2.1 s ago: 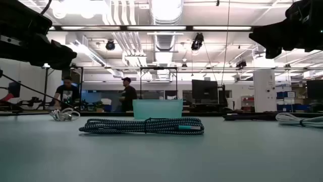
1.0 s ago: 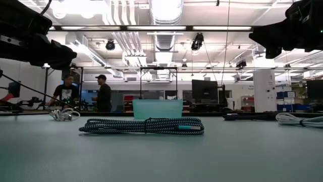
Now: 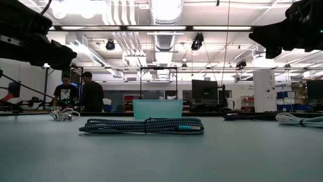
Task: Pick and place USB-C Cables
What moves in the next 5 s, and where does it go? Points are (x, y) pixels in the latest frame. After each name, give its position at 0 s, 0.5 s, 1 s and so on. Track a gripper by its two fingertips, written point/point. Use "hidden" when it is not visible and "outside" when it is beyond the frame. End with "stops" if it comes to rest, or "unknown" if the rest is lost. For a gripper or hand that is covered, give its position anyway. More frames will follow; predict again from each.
robot's left gripper: (73, 60)/(73, 60) (73, 60)/(72, 60) (73, 60)/(73, 60) (73, 60)/(72, 60) (77, 17)/(77, 16) outside outside stops
robot's right gripper: (250, 43)/(247, 46) (250, 43)/(247, 46) (250, 43)/(247, 46) (250, 43)/(247, 46) (250, 42)/(247, 46) (250, 39)/(247, 45) (251, 23)/(248, 29) (245, 24)/(242, 30) (231, 34)/(230, 40) (227, 67)/(229, 71) (249, 93)/(252, 94)

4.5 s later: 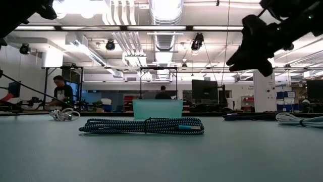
white coiled cable: (302, 120) (302, 120) (302, 120) (302, 120) (302, 120) (301, 120) (299, 116) (292, 106) (234, 77) (203, 57) (189, 40)
robot's right gripper: (227, 67)/(229, 71) (249, 93)/(252, 94) (271, 99)/(276, 101) (306, 104)/(312, 105) (306, 122)/(310, 121) (309, 128)/(312, 126) (309, 127)/(311, 127) (284, 108)/(286, 108) (224, 78)/(225, 79) (197, 58)/(198, 59) (183, 37)/(184, 38)

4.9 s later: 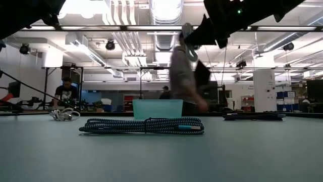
white coiled cable: (190, 42) (186, 31) (183, 19) (181, 14) (181, 14) (182, 15) (183, 15) (183, 16) (182, 25) (174, 41) (166, 57)
robot's left gripper: outside outside outside outside (162, 13)/(163, 9) (181, 22)/(184, 15) (183, 24)/(186, 17) (185, 25)/(185, 25) (182, 36)/(183, 36) (162, 54)/(162, 54) (154, 63)/(154, 63)
robot's right gripper: (185, 41)/(185, 42) (180, 23)/(180, 24) (179, 12)/(179, 13) (179, 12)/(179, 13) (179, 11)/(179, 12) (179, 13)/(179, 14) (179, 13)/(179, 14) (179, 12)/(179, 15) (189, 5)/(188, 12) (202, 11)/(201, 16) (208, 15)/(207, 19)

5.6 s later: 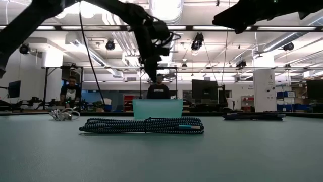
white coiled cable: (159, 79) (158, 95) (158, 95) (159, 96) (159, 98) (159, 102) hidden hidden hidden hidden hidden
robot's left gripper: (154, 83)/(154, 83) (151, 97)/(152, 97) (153, 97)/(153, 98) (153, 99)/(153, 99) (153, 102)/(153, 102) (152, 106)/(152, 106) (152, 107)/(152, 107) (152, 107)/(152, 107) (152, 107)/(153, 108) (157, 79)/(158, 80) (161, 49)/(162, 48)
robot's right gripper: (214, 19)/(212, 22) (213, 24)/(213, 27) (213, 24)/(213, 27) (213, 25)/(213, 27) (213, 24)/(213, 26) (213, 25)/(213, 26) (213, 25)/(213, 26) (213, 25)/(213, 27) (213, 25)/(213, 27) (212, 27)/(212, 29) (210, 38)/(209, 39)

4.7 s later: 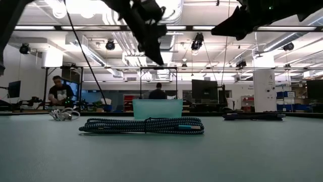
black coiled cable: (254, 117) (254, 117) (254, 117) (254, 117) (254, 117) (254, 117) (253, 117) (249, 114) (233, 106) (209, 92) (191, 70)
robot's left gripper: (161, 65)/(162, 65) (158, 41)/(159, 40) (153, 35)/(154, 33) (151, 40)/(152, 38) (149, 45)/(150, 43) (149, 44)/(150, 43) (151, 39)/(151, 38) (151, 39)/(151, 38) (152, 36)/(151, 35) (152, 32)/(152, 30) (154, 29)/(154, 27)
robot's right gripper: (211, 32)/(211, 33) (209, 43)/(209, 44) (214, 68)/(214, 68) (229, 99)/(229, 98) (242, 112)/(239, 111) (240, 119)/(238, 118) (240, 122)/(239, 121) (236, 120)/(236, 120) (218, 104)/(218, 104) (195, 85)/(195, 85) (182, 56)/(182, 56)

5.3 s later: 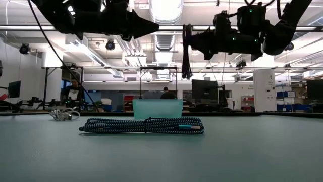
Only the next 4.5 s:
black coiled cable: (187, 52) (181, 48) (178, 44) (178, 43) (174, 46) (167, 50) (160, 54) (146, 57) (146, 62) (158, 73)
robot's left gripper: (157, 28)/(158, 26) (165, 34)/(166, 33) (176, 46)/(178, 44) (179, 44)/(180, 43) (179, 44)/(180, 44) (177, 46)/(178, 46) (163, 56)/(164, 56) (146, 60)/(146, 60) (144, 65)/(144, 65) (157, 76)/(156, 76)
robot's right gripper: (184, 40)/(184, 40) (179, 35)/(179, 35) (177, 32)/(177, 32) (177, 31)/(177, 31) (177, 30)/(177, 32) (180, 32)/(179, 36) (194, 30)/(193, 35) (201, 28)/(199, 31) (204, 23)/(202, 26) (205, 26)/(203, 29)

